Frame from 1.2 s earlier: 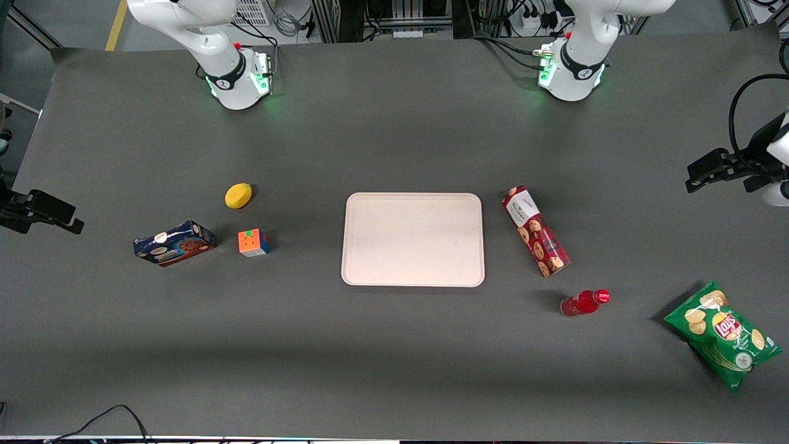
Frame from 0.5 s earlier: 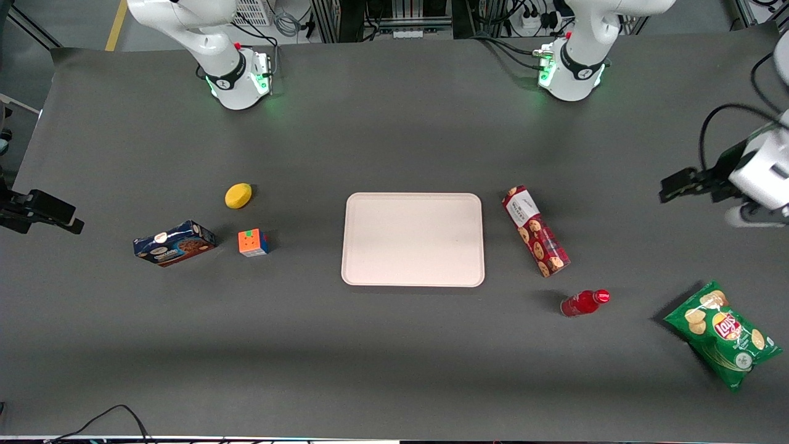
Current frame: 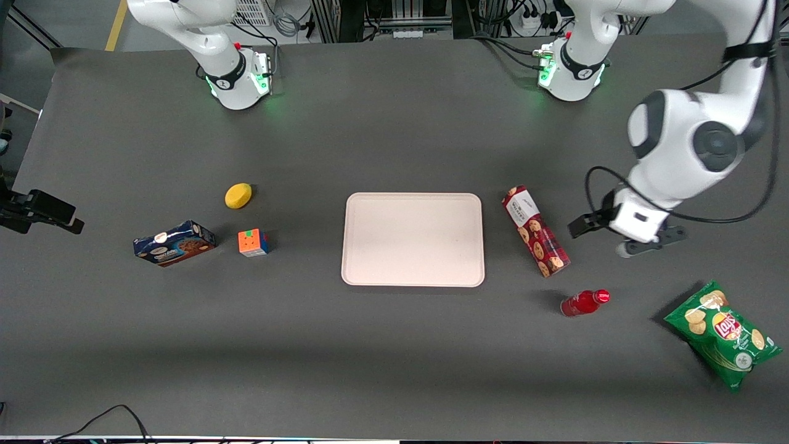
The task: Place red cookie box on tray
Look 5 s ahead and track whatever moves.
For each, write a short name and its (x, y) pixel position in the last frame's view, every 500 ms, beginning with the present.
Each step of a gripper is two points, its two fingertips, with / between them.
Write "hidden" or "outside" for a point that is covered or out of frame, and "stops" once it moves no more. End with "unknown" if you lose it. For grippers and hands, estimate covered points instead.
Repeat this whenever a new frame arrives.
red cookie box: (535, 231) (535, 231) (535, 231) (533, 229) (528, 227) (492, 227) (462, 227) stops
gripper: (574, 234)/(608, 223) (537, 237)/(566, 223) (529, 238)/(551, 225) (535, 234)/(539, 232) (528, 230)/(532, 229) (490, 229)/(494, 228) (460, 229)/(464, 229) (457, 231)/(460, 231) (452, 231)/(466, 231) (450, 240)/(484, 239) (537, 245)/(579, 245)

